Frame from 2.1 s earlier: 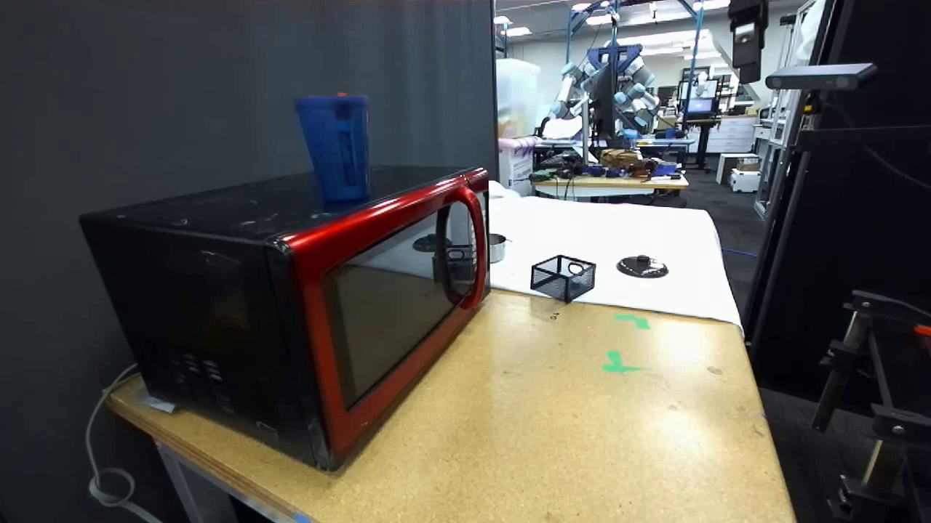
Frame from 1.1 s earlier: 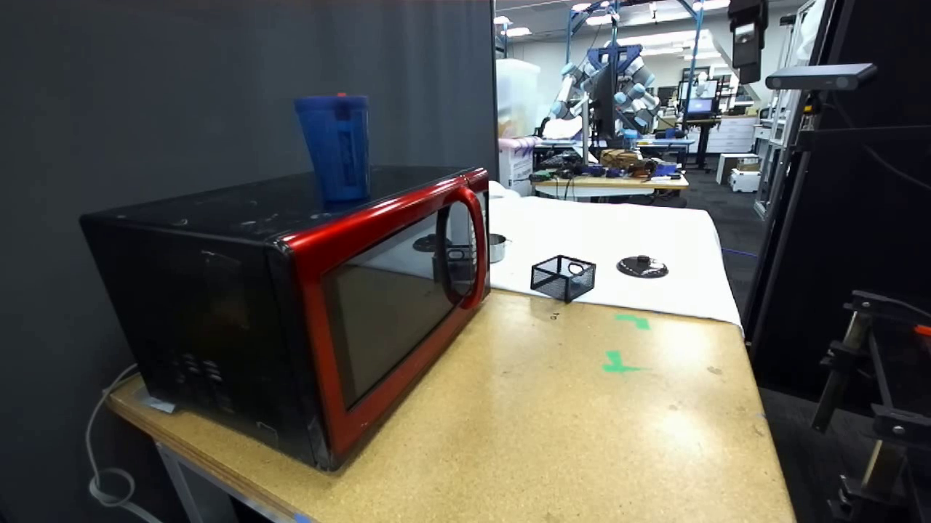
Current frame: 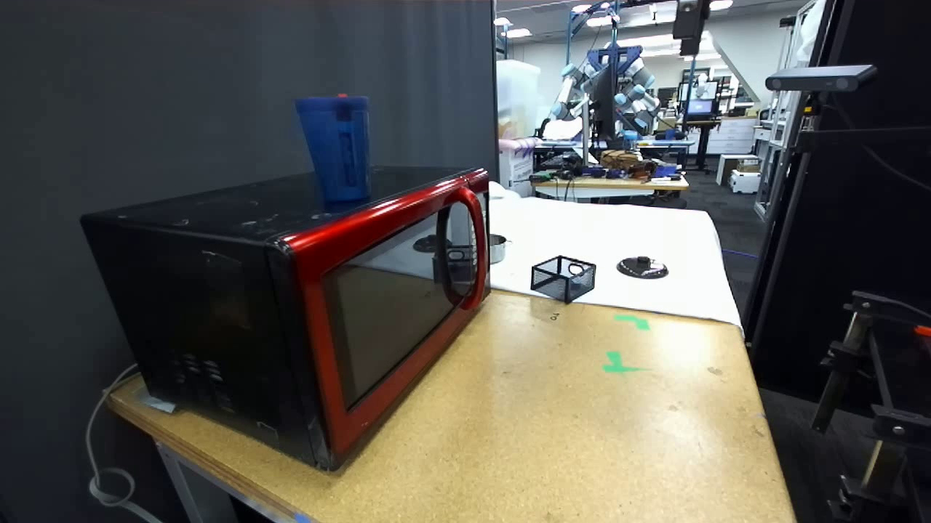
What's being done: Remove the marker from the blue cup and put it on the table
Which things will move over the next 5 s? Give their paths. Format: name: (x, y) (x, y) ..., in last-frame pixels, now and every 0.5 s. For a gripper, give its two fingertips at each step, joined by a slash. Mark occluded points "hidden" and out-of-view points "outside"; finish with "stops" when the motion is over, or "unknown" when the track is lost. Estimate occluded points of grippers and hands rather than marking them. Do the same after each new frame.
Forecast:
gripper: (687, 54)/(684, 40) (586, 16)/outside (494, 11)/outside outside outside (416, 4)/outside (388, 30)/(334, 13) (357, 54)/(298, 43) (359, 67)/(300, 59) (362, 85)/(301, 81) (364, 90)/(307, 88)

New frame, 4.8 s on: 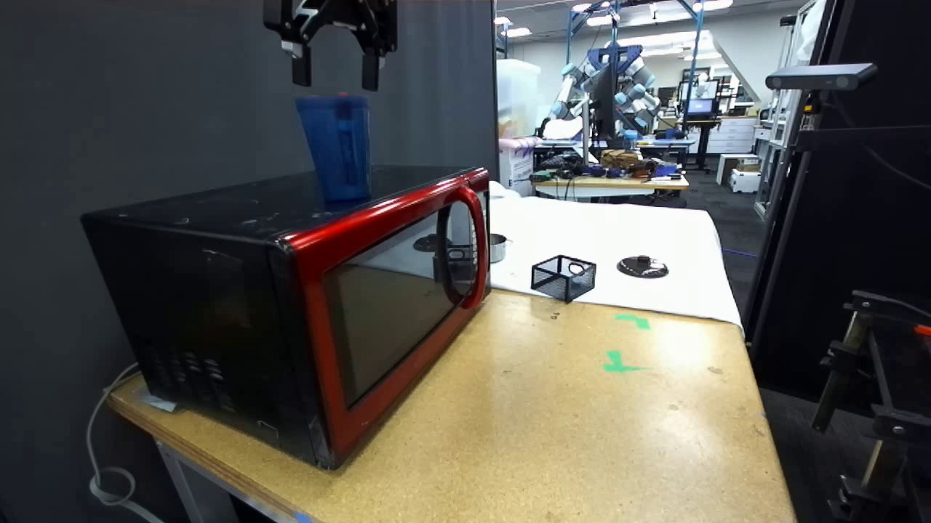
red and white marker: (346, 142) (342, 143) (336, 144) (336, 144) (336, 144) (335, 141) (328, 106) (320, 70) (323, 39) (400, 40) (475, 89)
gripper: (366, 90)/(306, 87) (354, 93)/(316, 92) (332, 90)/(323, 89) (341, 91)/(315, 90) (340, 100)/(318, 99) (340, 115)/(318, 115) (329, 115)/(319, 115) (319, 95)/(308, 94) outside outside (481, 66)/(473, 66)

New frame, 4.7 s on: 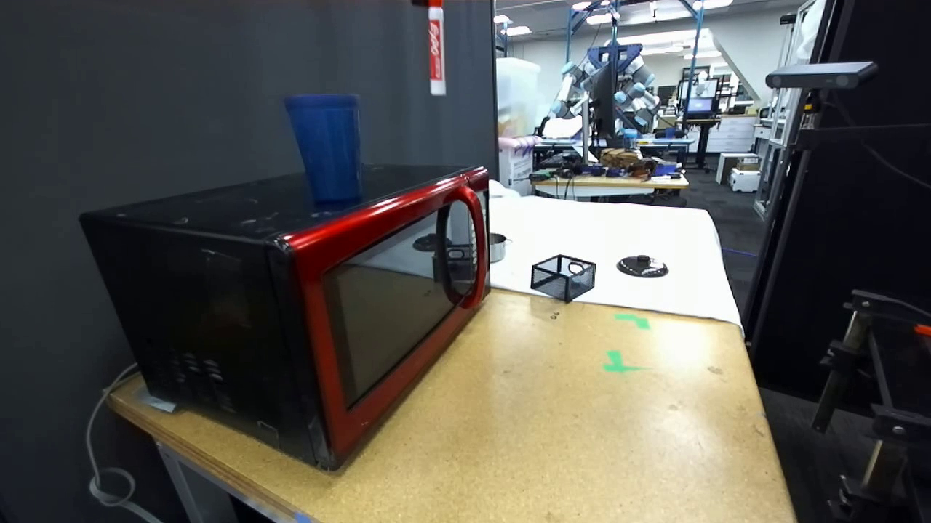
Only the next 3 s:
red and white marker: (436, 41) (509, 130) (582, 220) (606, 281) (598, 323) (567, 338) (537, 354)
gripper: (427, 7)/(418, 6) (521, 116)/(514, 116) (586, 208)/(581, 209) (602, 257)/(598, 258) (585, 294)/(581, 296) (578, 321)/(572, 325) (566, 291)/(548, 301)

